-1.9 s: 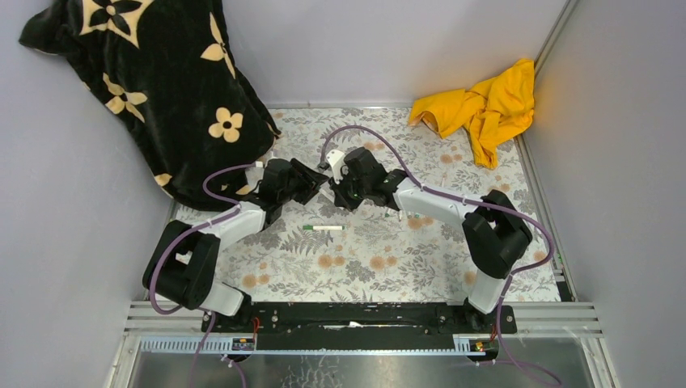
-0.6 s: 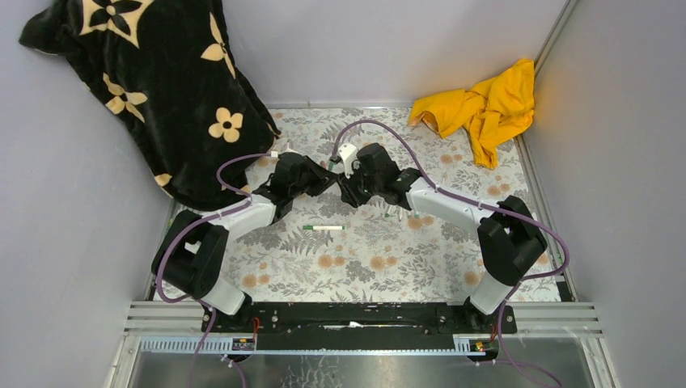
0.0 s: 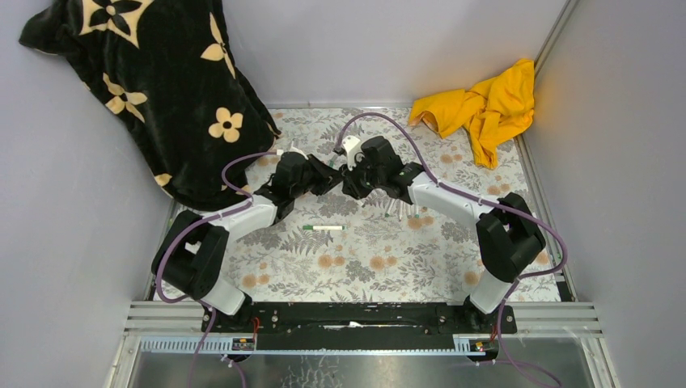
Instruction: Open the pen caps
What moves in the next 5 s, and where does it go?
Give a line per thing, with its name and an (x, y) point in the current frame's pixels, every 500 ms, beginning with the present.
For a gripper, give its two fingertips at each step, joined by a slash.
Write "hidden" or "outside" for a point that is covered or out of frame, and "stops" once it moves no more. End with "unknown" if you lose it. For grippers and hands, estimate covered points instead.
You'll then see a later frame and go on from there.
white marker pen: (352, 188) (361, 191) (375, 205) (378, 201) stops
robot's left gripper: (345, 176)/(346, 175) (343, 168)/(345, 167) (305, 147)/(306, 145) (303, 166)/(305, 164) (299, 180)/(308, 170) (297, 180)/(305, 169) (293, 179)/(303, 165) (294, 185)/(305, 167) (288, 187)/(298, 168) (280, 186)/(290, 167) (271, 187)/(281, 167)
robot's right gripper: (344, 190)/(347, 187) (348, 182)/(348, 182) (370, 207)/(370, 207) (367, 191)/(367, 191) (376, 193)/(376, 193) (379, 193)/(384, 192) (378, 182)/(387, 180) (340, 202)/(346, 195) (328, 223)/(333, 215) (325, 230)/(330, 221) (326, 222)/(326, 222)

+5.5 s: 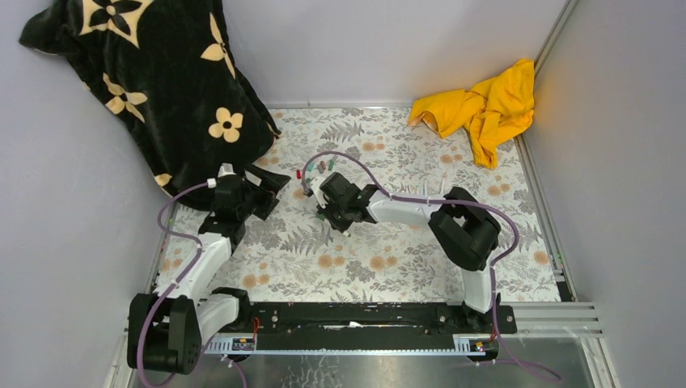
white marker pen: (334, 225) (334, 215) (334, 205) (337, 205) (338, 204) (340, 202) (342, 199) (347, 196) (359, 200) (370, 207) (370, 203)
green pen cap: (320, 217) (322, 204) (323, 194) (323, 194) (325, 193) (326, 191) hidden hidden hidden hidden hidden
robot's left gripper: (279, 199)/(290, 177) (304, 208)/(317, 189) (317, 204)/(328, 189) (321, 195)/(327, 186) (326, 191)/(329, 187) (330, 186)/(331, 184) (337, 185)/(338, 183) (342, 181)/(343, 180) (345, 169)/(346, 168) (318, 151)/(319, 150) (310, 165)/(315, 162)
robot's right gripper: (335, 225)/(335, 225) (330, 215)/(330, 215) (331, 203)/(331, 203) (336, 204)/(336, 204) (337, 203)/(337, 203) (337, 202)/(339, 200) (336, 202)/(341, 196) (341, 196)/(343, 195) (346, 188)/(348, 187) (364, 210)/(366, 208) (361, 201)/(363, 200)

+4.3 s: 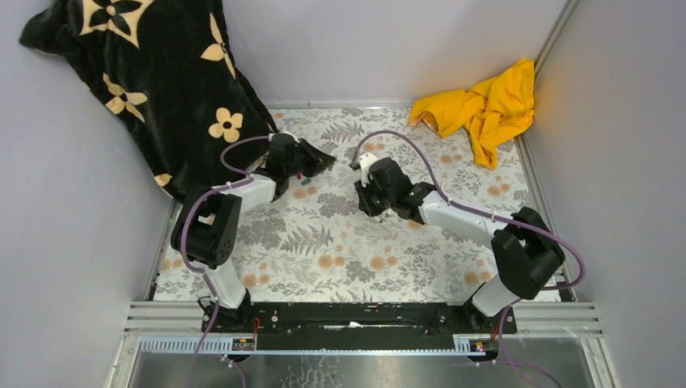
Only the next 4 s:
robot's left gripper: (333, 159)/(334, 158) (317, 154)/(318, 153) (305, 177)/(314, 171) (303, 178)/(313, 171) (305, 173)/(314, 166) (305, 174)/(316, 167) (286, 163)/(309, 149) (266, 167)/(290, 152) (258, 184)/(282, 168)
robot's right gripper: (361, 206)/(363, 204) (361, 203)/(363, 202) (361, 199)/(363, 198) (363, 193)/(365, 193) (366, 191)/(372, 190) (374, 195)/(383, 194) (370, 174)/(398, 168) (398, 174)/(429, 170) (413, 180)/(444, 179)

